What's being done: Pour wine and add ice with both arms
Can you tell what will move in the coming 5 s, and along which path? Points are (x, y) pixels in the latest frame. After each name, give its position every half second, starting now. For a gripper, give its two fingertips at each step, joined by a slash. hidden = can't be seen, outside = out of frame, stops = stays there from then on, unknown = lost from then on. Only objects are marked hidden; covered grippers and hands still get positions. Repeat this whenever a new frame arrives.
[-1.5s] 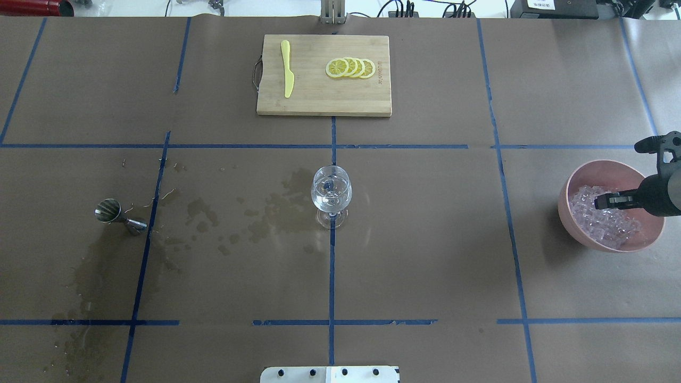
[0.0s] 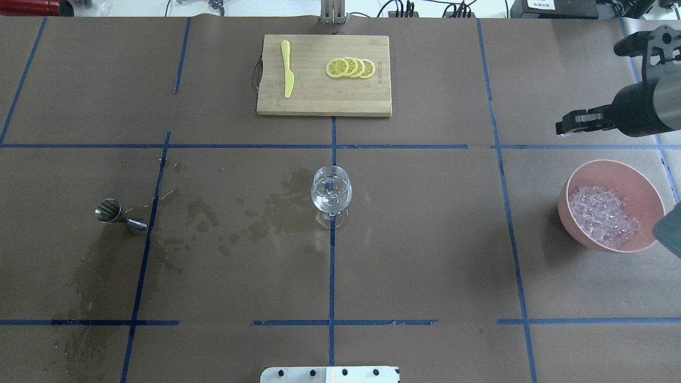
clear ice cube: (565, 134) (474, 130) (399, 152) hidden hidden hidden hidden (331, 189) stops
robot's right gripper: (559, 128)/(571, 127) (462, 115)/(476, 115) (389, 142)/(404, 144) (344, 175)/(359, 175) (329, 167)/(344, 168) (324, 173)/(339, 173) (325, 175)/(343, 175) (309, 174)/(359, 173) (368, 130)/(419, 126) (519, 84)/(567, 68) (669, 114)/outside

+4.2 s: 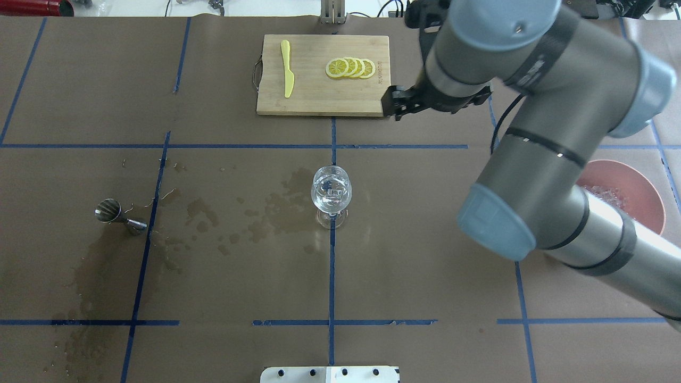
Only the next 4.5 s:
robot's right gripper: (410, 111)/(461, 104) (569, 85)/(616, 65) outside outside outside outside outside outside outside outside

